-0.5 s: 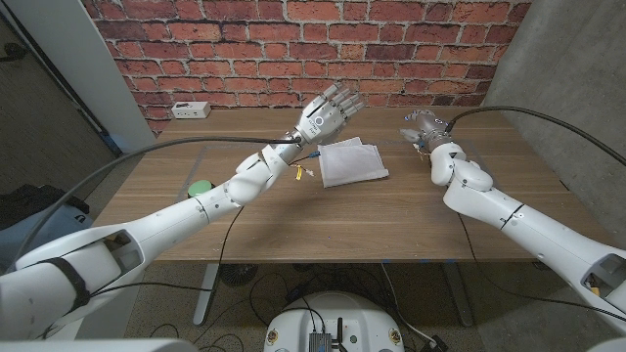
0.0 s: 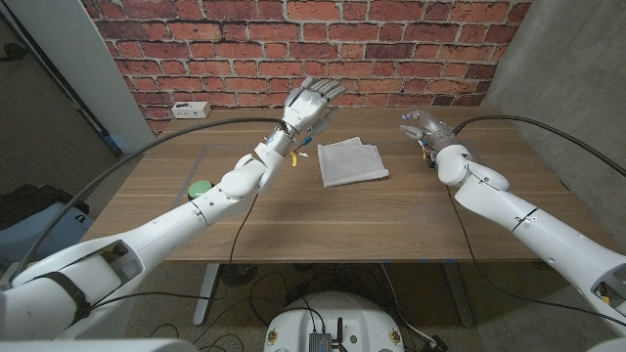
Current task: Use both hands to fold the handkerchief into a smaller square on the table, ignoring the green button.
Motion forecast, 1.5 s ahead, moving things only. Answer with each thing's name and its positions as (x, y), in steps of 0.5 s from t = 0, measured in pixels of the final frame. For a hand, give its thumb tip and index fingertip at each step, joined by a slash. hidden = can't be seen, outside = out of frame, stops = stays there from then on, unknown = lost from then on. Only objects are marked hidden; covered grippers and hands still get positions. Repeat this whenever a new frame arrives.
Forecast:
left robot hand: (338, 108)/(342, 89) (328, 106)/(327, 88) (318, 107)/(316, 95) (308, 108)/(304, 102)

